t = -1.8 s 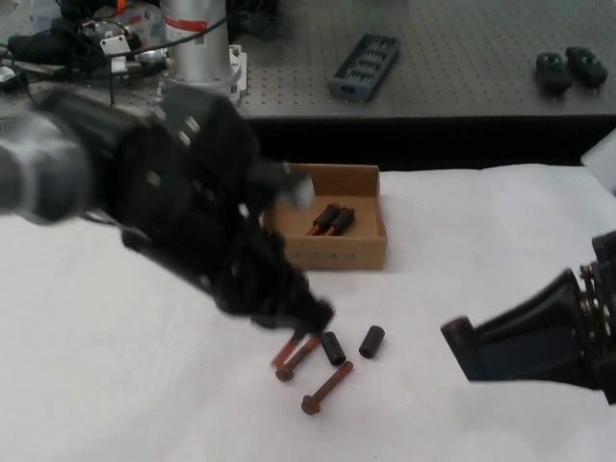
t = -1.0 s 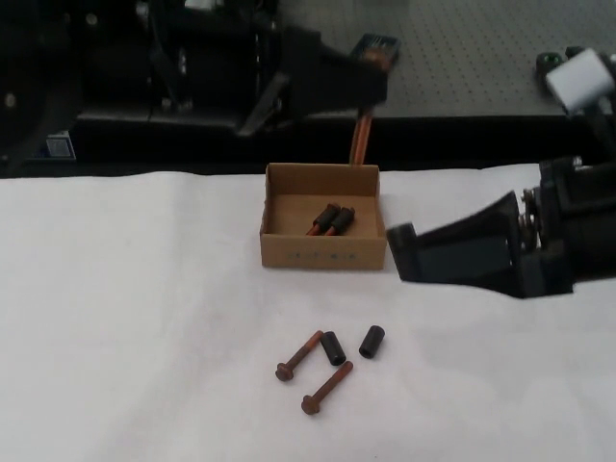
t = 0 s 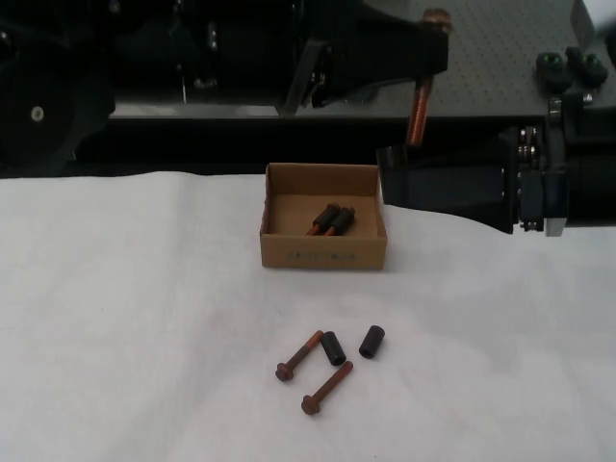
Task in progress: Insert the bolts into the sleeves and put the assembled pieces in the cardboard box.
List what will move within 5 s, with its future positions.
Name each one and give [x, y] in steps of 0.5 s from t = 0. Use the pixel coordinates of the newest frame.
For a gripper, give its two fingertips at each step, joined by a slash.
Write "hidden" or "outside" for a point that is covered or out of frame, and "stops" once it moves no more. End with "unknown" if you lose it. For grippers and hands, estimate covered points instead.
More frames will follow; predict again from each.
rusty bolt: [426, 76] [419, 80] [412, 85] [414, 91] [413, 92] [413, 91] [414, 90] [414, 96] [415, 117] [415, 135] [419, 154]
black sleeve: [394, 170] [399, 172] [405, 174] [412, 175] [409, 191] [407, 185] [407, 174] [412, 170] [417, 168] [416, 169] [419, 163]
robot's left gripper: [430, 12]/[436, 9] [421, 25]/[428, 23] [420, 24]/[426, 22] [420, 27]/[426, 25] [419, 27]/[426, 25] [419, 27]/[426, 25] [419, 27]/[426, 25] [417, 27]/[423, 24] [419, 54]/[425, 53] [418, 83]/[423, 81] [414, 98]/[437, 88]
robot's right gripper: [395, 182]/[400, 181] [396, 189]/[401, 188] [407, 183]/[412, 183] [413, 181]/[417, 181] [411, 207]/[415, 205] [409, 193]/[413, 192] [411, 183]/[415, 182] [418, 182]/[422, 180] [424, 166]/[428, 165] [423, 175]/[426, 174] [424, 176]/[427, 175]

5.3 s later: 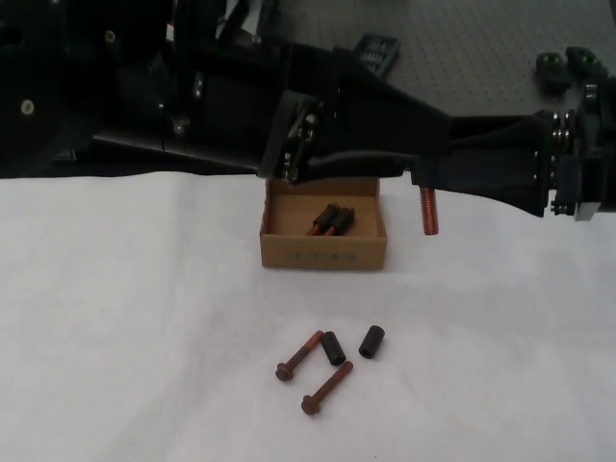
rusty bolt: [425, 174] [421, 179] [367, 172] [320, 187] [307, 210] [300, 217] [294, 218] [291, 220] [301, 221] [309, 222] [309, 222]
black sleeve: [423, 156] [419, 160] [365, 157] [319, 177] [307, 203] [301, 211] [295, 213] [292, 214] [303, 217] [312, 218] [311, 218]
robot's left gripper: [409, 114]/[436, 100] [316, 140]/[345, 126] [149, 206]/[194, 221] outside/[59, 211] [3, 253]/[64, 279] [7, 240]/[68, 266] [31, 211]/[91, 235] [99, 237]/[151, 261] [117, 236]/[166, 261] stops
robot's right gripper: [426, 161]/[429, 160] [427, 169]/[431, 168] [358, 171]/[364, 172] [311, 176]/[317, 179] [311, 195]/[321, 198] [309, 207]/[332, 213] [366, 175]/[389, 176] [455, 289]/[479, 283] [514, 362]/[539, 352] [432, 289]/[458, 304] [381, 291]/[404, 308]

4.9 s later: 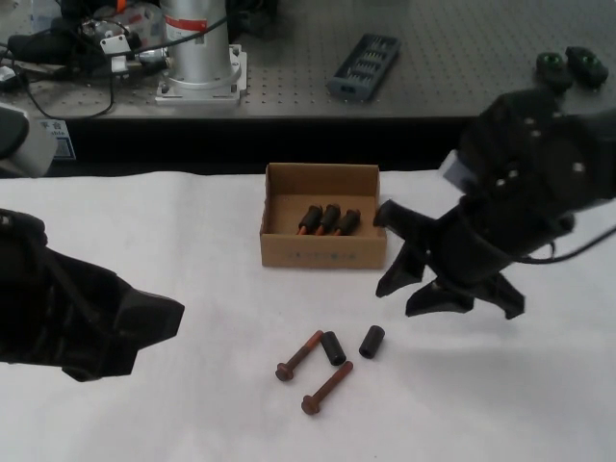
black sleeve: [372, 342] [370, 342] [363, 341] [362, 340] [365, 343] [368, 345] [398, 342] [460, 333] [502, 320] [533, 299] [546, 291]
robot's left gripper: [118, 236]/[166, 260] [118, 236]/[166, 260] [118, 236]/[166, 260] [118, 236]/[166, 260] [118, 236]/[166, 260] [118, 236]/[166, 260] [133, 247]/[179, 271] [187, 267]/[228, 287] [236, 288]/[263, 300] [303, 288]/[325, 301] [309, 308]/[330, 327]
robot's right gripper: [385, 288]/[409, 305] [369, 316]/[393, 333] [341, 342]/[366, 358] [347, 337]/[367, 351] [351, 341]/[370, 355] [354, 349]/[363, 356] [386, 345]/[396, 347] [471, 354]/[482, 352] [524, 327]/[536, 324] [542, 315]/[554, 311] [543, 316]/[555, 312]

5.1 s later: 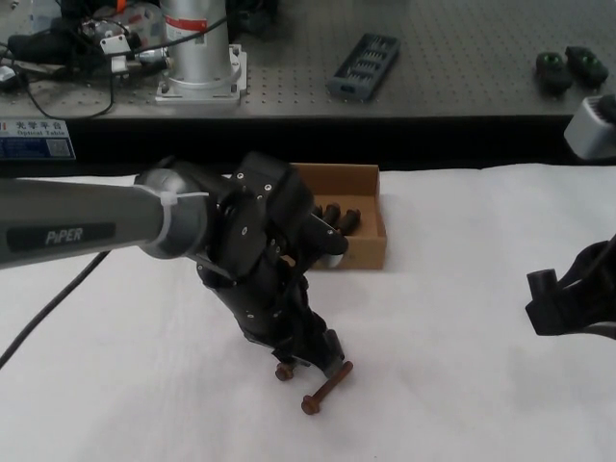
rusty bolt: [298, 357] [298, 357] [296, 355] [293, 364] [290, 383] [288, 401] [292, 398] stops
black sleeve: [546, 291] [546, 291] [545, 291] [547, 289] [551, 285] [554, 282] stops
robot's left gripper: [310, 305]/[331, 325] [307, 313]/[328, 332] [311, 325]/[323, 338] [306, 331]/[310, 338] [276, 355]/[272, 362] [316, 353]/[295, 369] [315, 352]/[296, 368] [296, 328]/[295, 354] [282, 346]/[309, 344] [269, 318]/[298, 311] [281, 353]/[307, 340]
robot's right gripper: [543, 316]/[555, 312] [543, 316]/[555, 312] [543, 316]/[555, 312] [543, 316]/[555, 312] [548, 313]/[559, 308] [555, 309]/[567, 303] stops

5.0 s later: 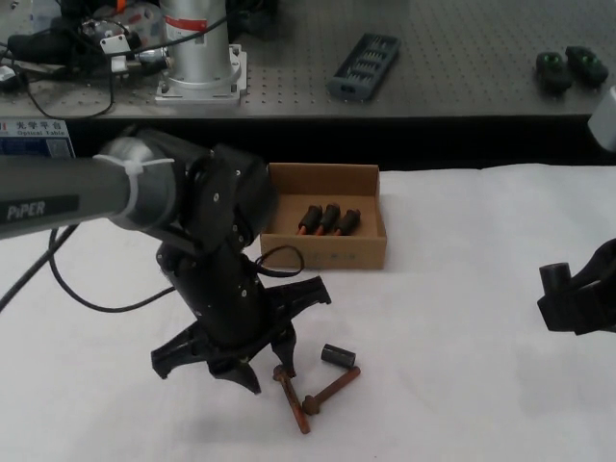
rusty bolt: [292, 398] [293, 398] [292, 396] [291, 396] [294, 400] [297, 343] [301, 243] [304, 143] [317, 127] [315, 130] [309, 131]
black sleeve: [557, 285] [556, 283] [555, 282] [555, 282] [555, 282] [502, 268] [414, 245] [325, 222] [303, 234] [311, 221] [312, 213]
robot's left gripper: [281, 353]/[307, 340] [309, 353]/[334, 341] [303, 350]/[322, 341] [300, 359]/[319, 351] [305, 362]/[312, 359] [301, 317]/[309, 315] [261, 184]/[269, 183] [311, 82]/[318, 81] [323, 66]/[330, 64] [321, 76]/[328, 74] [316, 63]/[322, 61]
robot's right gripper: [556, 310]/[568, 306] [555, 308]/[567, 305] [555, 308]/[567, 305] [555, 308]/[567, 305] [555, 308]/[567, 305] [554, 307]/[565, 304] [404, 251]/[412, 249] [317, 245]/[322, 243] [299, 255]/[304, 252] [306, 235]/[313, 232] [308, 231]/[315, 228]

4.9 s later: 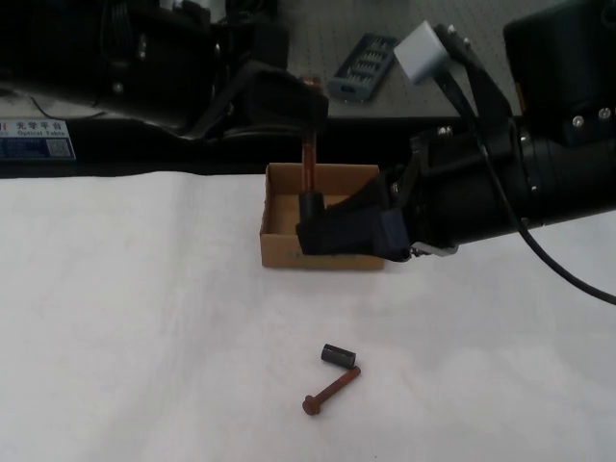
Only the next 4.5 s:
rusty bolt: [310, 133] [306, 121] [302, 133] [299, 142] [300, 142] [300, 143] [301, 158] [306, 177] [325, 203] [334, 197]
black sleeve: [312, 213] [313, 212] [309, 217] [306, 220] [303, 213] [300, 206] [302, 204] [307, 199] [325, 183] [334, 177]
robot's left gripper: [317, 69]/[324, 67] [312, 57]/[319, 55] [310, 72]/[316, 70] [308, 81]/[314, 79] [307, 81]/[313, 79] [304, 83]/[310, 81] [300, 105]/[306, 104] [300, 110]/[307, 109] [292, 135]/[329, 129] [194, 148]/[243, 154]
robot's right gripper: [308, 231]/[315, 228] [306, 232]/[313, 230] [301, 239]/[308, 236] [301, 238]/[308, 236] [294, 228]/[300, 226] [296, 223]/[304, 221] [300, 220]/[307, 219] [303, 218]/[310, 216] [317, 204]/[325, 203] [341, 187]/[349, 187]

